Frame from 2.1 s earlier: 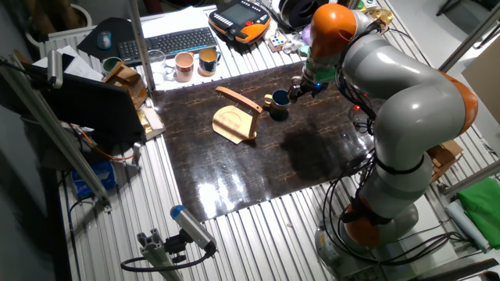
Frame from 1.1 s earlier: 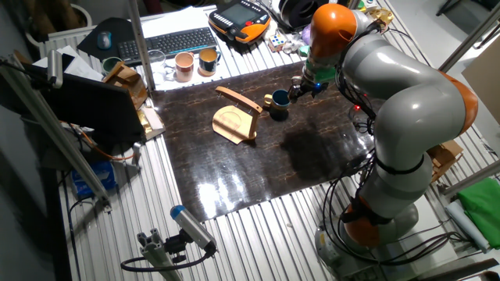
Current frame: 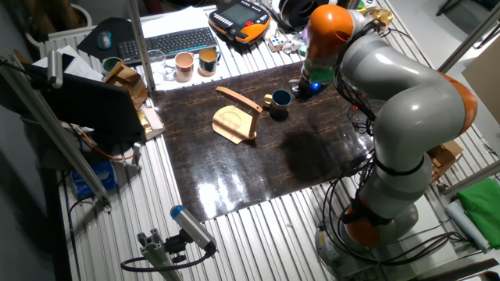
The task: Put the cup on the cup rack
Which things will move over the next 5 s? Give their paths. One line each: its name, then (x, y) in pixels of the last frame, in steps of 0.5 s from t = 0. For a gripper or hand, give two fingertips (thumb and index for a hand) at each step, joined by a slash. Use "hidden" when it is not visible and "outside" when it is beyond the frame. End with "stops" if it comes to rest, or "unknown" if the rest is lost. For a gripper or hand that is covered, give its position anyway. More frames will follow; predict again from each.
gripper: (299, 101)/(302, 100) (300, 100)/(300, 100) (300, 100)/(300, 100) (301, 99)/(301, 99) (299, 97)/(299, 97) (298, 92)/(298, 92) stops

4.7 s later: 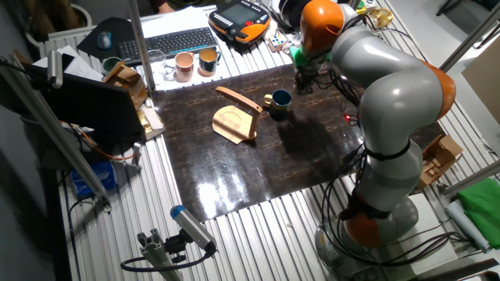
gripper: (297, 92)/(297, 92) (295, 91)/(295, 91) (289, 90)/(289, 90) (283, 87)/(283, 87) (281, 89)/(281, 89) (283, 89)/(283, 89) (283, 90)/(283, 90) (283, 87)/(282, 91) stops

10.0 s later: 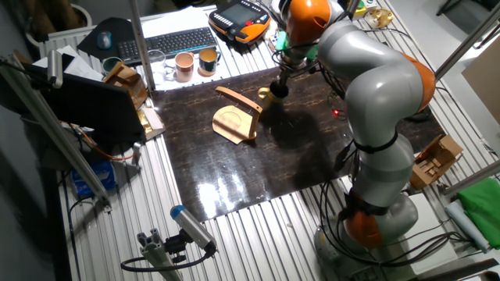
blue and yellow mug: (273, 95) (266, 92) (262, 91) (259, 91) (257, 93) stops
gripper: (277, 85)/(277, 85) (271, 83)/(271, 83) (267, 82)/(267, 83) (264, 82)/(264, 82) (262, 82)/(262, 83) (259, 85)/(259, 85) stops

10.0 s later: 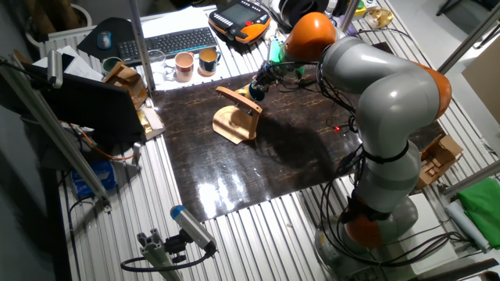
blue and yellow mug: (249, 96) (249, 96) (249, 96) (247, 96) (245, 98) (241, 102) (237, 106) stops
human hand: outside outside outside outside outside outside outside outside outside (186, 3)/(185, 8) (178, 10)/(177, 16)
gripper: (253, 85)/(253, 85) (253, 85)/(253, 86) (253, 85)/(253, 86) (253, 85)/(252, 87) (253, 83)/(253, 89) (257, 80)/(258, 88) (262, 79)/(263, 85) (268, 81)/(268, 81) (274, 84)/(274, 84) (278, 91)/(278, 91) (282, 96)/(282, 96)

